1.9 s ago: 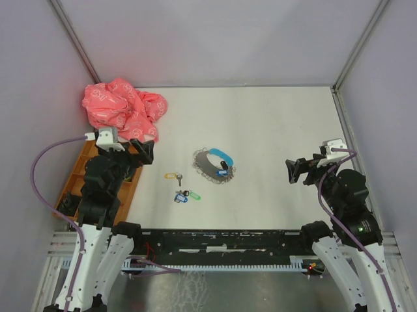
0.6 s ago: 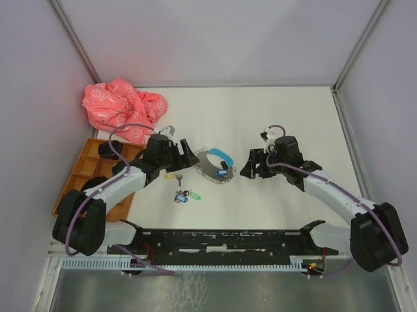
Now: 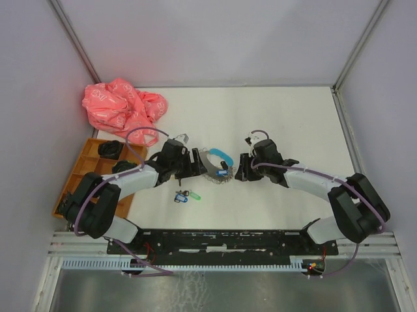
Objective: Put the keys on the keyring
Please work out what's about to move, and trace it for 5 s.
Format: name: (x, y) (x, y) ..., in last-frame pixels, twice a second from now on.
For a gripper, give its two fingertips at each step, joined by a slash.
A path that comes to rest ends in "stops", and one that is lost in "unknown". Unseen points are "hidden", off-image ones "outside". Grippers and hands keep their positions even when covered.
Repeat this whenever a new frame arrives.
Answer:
robot's left gripper: (192, 173)/(206, 171) (197, 177)/(210, 175) (199, 176)/(210, 175) (198, 176)/(208, 175) (200, 167)/(211, 167) stops
robot's right gripper: (236, 177)/(243, 176) (232, 173)/(235, 172) (232, 173)/(234, 173) (238, 171)/(243, 170) (236, 171)/(240, 170) (234, 170)/(237, 169) (238, 169)/(241, 168) (235, 170)/(239, 168) (233, 171)/(237, 169) (233, 169)/(237, 168) (236, 168)/(238, 168)

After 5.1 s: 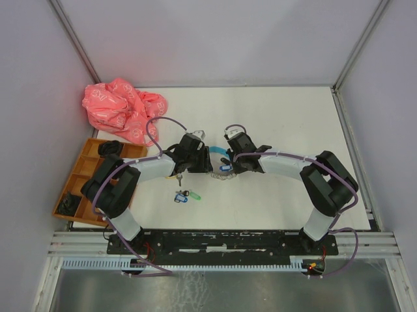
large metal keyring with blue handle: (216, 162) (216, 163) (216, 164) (216, 164) (216, 164) (216, 164) (215, 164) (214, 164) (216, 167) (219, 172) (221, 175)
robot's left gripper: (203, 169)/(211, 169) (203, 169)/(212, 169) (203, 169)/(212, 169) (201, 170)/(210, 170) (210, 170)/(218, 172) (230, 168)/(234, 170) (232, 169)/(236, 172) (234, 170)/(236, 171) (230, 169)/(230, 169) (225, 153)/(225, 153) (219, 159)/(219, 159)
robot's right gripper: (236, 168)/(238, 167) (237, 169)/(240, 167) (239, 172)/(244, 169) (236, 172)/(243, 167) (243, 168)/(252, 165) (256, 168)/(266, 168) (257, 170)/(267, 170) (257, 171)/(267, 171) (254, 169)/(264, 168) (247, 151)/(262, 144) (239, 153)/(252, 138)

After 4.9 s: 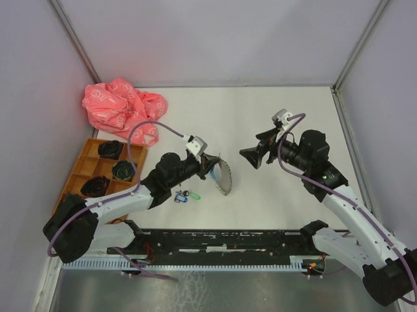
large metal keyring with blue handle: (221, 175) (221, 174) (221, 174) (222, 177) (223, 181) (224, 185) stops
robot's left gripper: (219, 158)/(219, 158) (221, 163)/(221, 163) (221, 165)/(221, 165) (222, 168)/(222, 168) (221, 167)/(222, 169) (218, 167)/(221, 172) (222, 174)/(223, 177) (222, 172)/(222, 174) (219, 168)/(220, 171) stops
robot's right gripper: (241, 150)/(256, 136) (227, 172)/(232, 156) (226, 171)/(227, 161) (222, 170)/(222, 166) (223, 170)/(223, 170) (227, 172)/(227, 172) (228, 173)/(228, 173) (226, 172)/(226, 172) (224, 171)/(224, 171) stops

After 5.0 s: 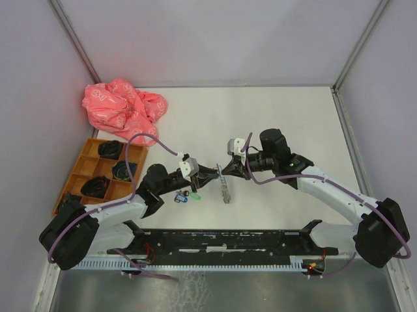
robot's left gripper: (218, 171)/(219, 173) (218, 172)/(219, 174) (219, 175)/(219, 175) (218, 168)/(218, 168) (217, 165)/(217, 165) (219, 176)/(221, 178) (218, 187)/(220, 188) (217, 180)/(220, 181) stops
robot's right gripper: (222, 172)/(222, 172) (222, 173)/(222, 173) (222, 174)/(222, 174) (225, 175)/(225, 170) (224, 173)/(227, 163) (238, 181)/(246, 177) (236, 207)/(242, 205) (239, 196)/(243, 195) (241, 193)/(243, 192) (239, 193)/(241, 193) (239, 194)/(240, 193)

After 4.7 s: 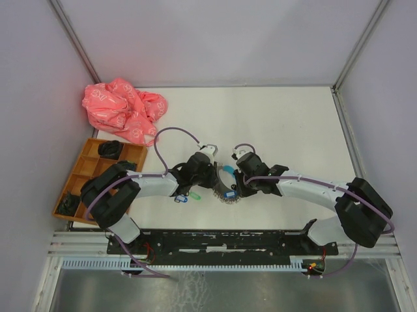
large metal keyring with blue handle: (226, 184) (226, 184) (226, 184) (226, 184) (226, 184) (226, 184) (226, 184) (224, 180) (222, 174) stops
robot's left gripper: (215, 179)/(218, 180) (215, 179)/(218, 180) (215, 179)/(217, 180) (215, 180)/(217, 180) (214, 180)/(217, 181) (214, 180)/(217, 181) (214, 180)/(217, 181) (212, 177)/(215, 177) (213, 168)/(216, 170) (214, 169)/(219, 174) (217, 167)/(222, 173)
robot's right gripper: (238, 193)/(240, 192) (239, 194)/(240, 194) (239, 195)/(240, 195) (239, 195)/(241, 194) (240, 194)/(242, 193) (240, 193)/(242, 193) (241, 194)/(241, 194) (240, 185)/(240, 185) (234, 174)/(234, 174) (228, 172)/(228, 172) (223, 176)/(223, 176)

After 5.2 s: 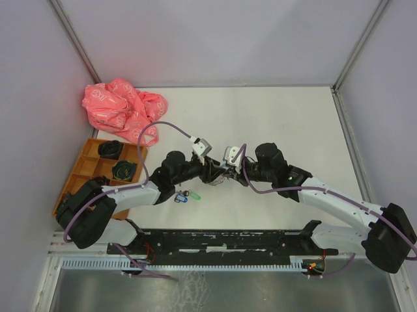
large metal keyring with blue handle: (220, 172) (227, 173) (228, 178) stops
robot's right gripper: (224, 174)/(224, 174) (228, 162)/(228, 162) (223, 166)/(223, 166) (223, 168)/(223, 168) (223, 169)/(223, 169) (223, 170)/(223, 169) (227, 169)/(228, 161) (224, 172)/(224, 166) (222, 174)/(222, 169) stops

